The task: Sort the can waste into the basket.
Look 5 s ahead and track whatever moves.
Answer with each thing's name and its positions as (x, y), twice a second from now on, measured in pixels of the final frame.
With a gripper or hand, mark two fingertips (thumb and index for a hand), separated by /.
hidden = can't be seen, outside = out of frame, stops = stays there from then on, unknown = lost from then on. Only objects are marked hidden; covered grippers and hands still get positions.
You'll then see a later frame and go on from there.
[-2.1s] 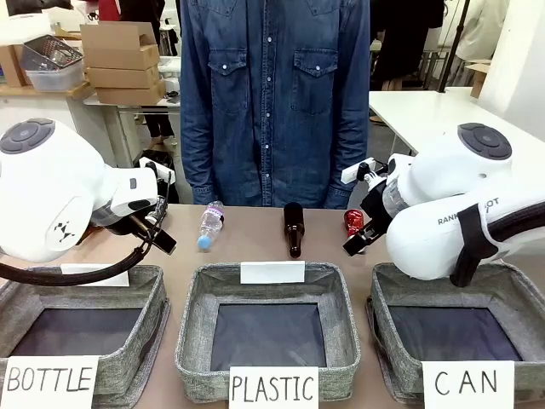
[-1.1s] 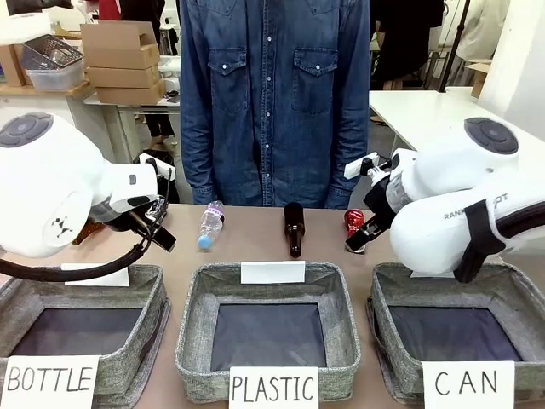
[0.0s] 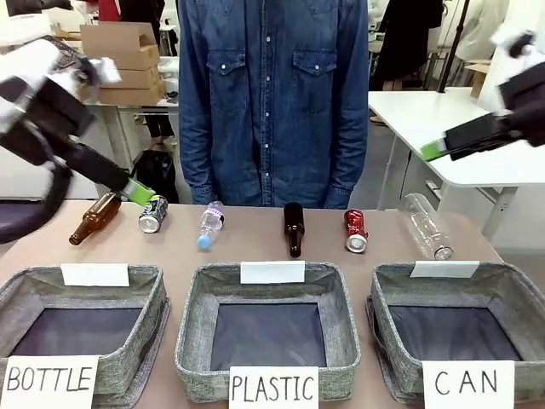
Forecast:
dark brown glass bottle: (294, 228) (294, 228) (294, 228) (294, 228) (294, 228) (291, 210) (278, 128) (272, 105) (241, 120) (112, 289) (82, 323)
hand on the left: outside outside outside outside outside outside outside outside (255, 109)/(246, 132) (133, 279)/(102, 310) (134, 250)/(94, 275)
hand on the right: outside outside outside outside (277, 215)/(289, 228) (280, 201)/(286, 212) (282, 117)/(266, 137) (283, 107)/(265, 129) (290, 113)/(274, 135) (320, 189)/(322, 199) (335, 205)/(340, 214)
robot's left gripper: (148, 202)/(127, 186) (37, 126)/(63, 157) outside/(10, 144) outside/(17, 135) outside/(15, 135) outside/(15, 135) outside/(16, 136) outside/(15, 136) outside/(16, 136) outside/(11, 136) outside
robot's right gripper: (449, 152)/(422, 152) (507, 172)/(522, 130) (528, 167)/outside (503, 181)/(502, 135) (489, 187)/(471, 153) (543, 199)/(538, 156) (449, 171)/(436, 136) (541, 188)/(535, 147) (457, 170)/(444, 134) (473, 178)/(458, 144) (419, 187)/(396, 162)

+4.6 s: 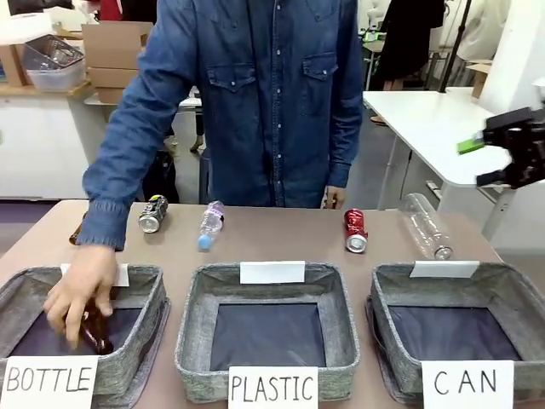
crushed red can: (355, 231) (355, 231) (355, 231) (355, 231) (355, 229) (356, 226) (364, 216) (420, 205) (508, 216) (509, 237) (491, 287)
small plastic bottle with blue cap: (211, 225) (211, 225) (211, 225) (211, 225) (211, 225) (211, 225) (211, 225) (211, 225) (217, 208) (251, 123) (268, 85)
hand on the left: (108, 313)/(73, 345) (140, 234)/(99, 257) outside outside outside outside outside (228, 195)/(222, 200) (226, 204)/(222, 208) (242, 117)/(248, 124) (250, 83)/(262, 89)
hand on the right: (326, 204)/(331, 212) (338, 205)/(343, 214) outside outside outside outside outside outside outside outside outside
robot's left gripper: outside outside outside (14, 167)/(39, 208) outside/(10, 180) stops
robot's right gripper: (473, 181)/(456, 148) (410, 190)/(386, 167) (378, 215)/(346, 201) (370, 233)/(337, 224) (354, 237)/(344, 236) (351, 239)/(351, 239) (354, 238)/(354, 238) (406, 214)/(406, 214) (511, 258)/(511, 258) (508, 277)/(507, 277) (510, 275)/(502, 280)

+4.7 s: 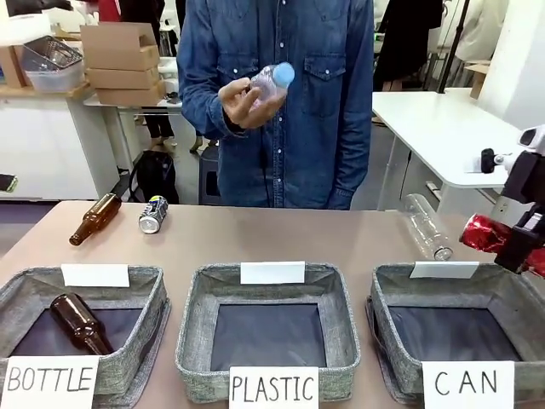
crushed red can: (509, 245) (479, 314) (471, 334) stops
small plastic bottle with blue cap: (265, 89) (270, 83) (268, 220) (261, 297) (253, 330) (249, 331) stops
large clear plastic bottle: (427, 227) (427, 227) (427, 227) (427, 227) (427, 227) (427, 227) (427, 227) (427, 227) (427, 227) (426, 227) (399, 211)
hand on the left: (249, 82)/(258, 90) (250, 84)/(264, 87) (271, 204)/(273, 220) (277, 247)/(276, 271) (266, 225)/(262, 245) (247, 177)/(242, 185) outside outside outside outside outside
hand on the right: outside outside outside outside (332, 210)/(337, 221) outside outside outside (328, 189)/(328, 195) (363, 207)/(385, 208) (379, 204)/(411, 211)
robot's left gripper: outside/(12, 182) outside/(12, 182) outside/(12, 182) outside/(12, 182) outside/(12, 182) outside/(12, 182) outside/(12, 182) (69, 169)/(53, 182) (126, 192)/(96, 187) (141, 195)/(109, 187) (155, 214)/(125, 205)
robot's right gripper: (512, 271)/(500, 278) (519, 266)/(500, 276) (519, 263)/(499, 273) (507, 244)/(492, 234) (495, 194)/(496, 142) (502, 201)/(503, 153) stops

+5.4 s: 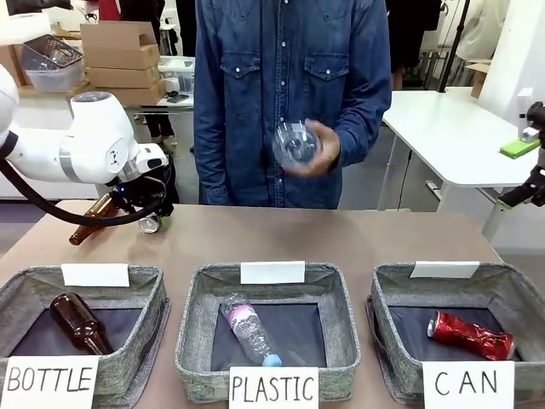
black and yellow can: (153, 214) (153, 214) (155, 215) (154, 216) (130, 227) (99, 240) (190, 249) (313, 257) (435, 264) (456, 255) (459, 258)
small plastic bottle with blue cap: (249, 331) (249, 331) (249, 331) (249, 331) (236, 331) (220, 331) stops
large clear plastic bottle: (296, 146) (288, 88) (283, 163) (283, 296) (278, 327) stops
hand on the right: (307, 123)/(287, 170) (313, 85)/(268, 113) (292, 139)/(290, 191) (281, 262)/(301, 293) (273, 287)/(291, 315) (264, 284)/(277, 317) (276, 264)/(287, 291) (293, 239)/(302, 259) (311, 215)/(318, 227) (312, 208)/(319, 219) (312, 209)/(319, 220)
robot's left gripper: (165, 224)/(136, 219) (157, 221)/(148, 220) (157, 218)/(152, 217) (160, 218)/(149, 216) (158, 204)/(148, 201) (107, 236)/(112, 227) (88, 251)/(97, 241) (187, 259)/(199, 247) (425, 298)/(425, 283) (451, 261)/(443, 247) (458, 270)/(446, 250)
robot's right gripper: (503, 202)/(504, 154) (503, 202)/(504, 154) (503, 202)/(504, 154) (503, 202)/(504, 154) (504, 202)/(504, 154) (504, 202)/(504, 154) (504, 202)/(505, 154) outside outside outside outside

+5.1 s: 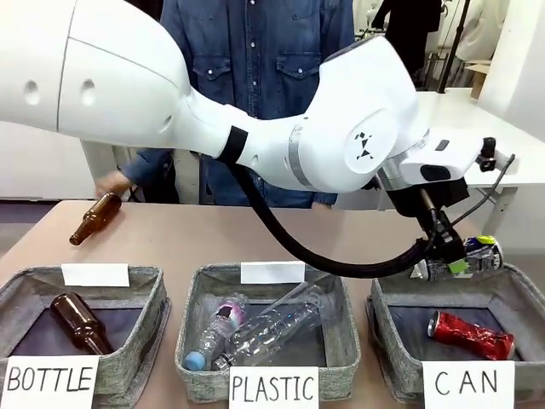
amber glass bottle: (97, 217) (97, 218) (204, 161) (252, 86) (246, 76) (175, 165) (82, 284) (42, 330) stops
black and yellow can: (460, 260) (439, 350) (438, 341) stops
hand on the left: (116, 197)/(96, 198) (113, 222)/(83, 216) (211, 155)/(195, 170) (230, 96)/(270, 97) (231, 77)/(268, 79) (175, 154)/(176, 179) (97, 268)/(67, 299) (94, 283)/(54, 307) (152, 231)/(113, 247) (215, 193)/(211, 205) (209, 209)/(202, 219)
hand on the right: (313, 210)/(319, 220) (321, 210)/(327, 220) outside outside outside outside (324, 208)/(329, 218) outside outside outside outside
robot's left gripper: (463, 274)/(443, 242) (472, 269)/(453, 239) (472, 279)/(449, 244) (349, 235)/(338, 205) (151, 180)/(125, 178) (86, 173)/(54, 180) outside outside (26, 138)/outside (120, 182)/(86, 203) (176, 207)/(145, 229)
robot's right gripper: outside outside outside outside outside (529, 159)/(521, 117) (534, 158)/(527, 119) (534, 158)/(527, 119) (533, 161)/(527, 120) (517, 166)/(511, 127) (493, 172)/(489, 134)

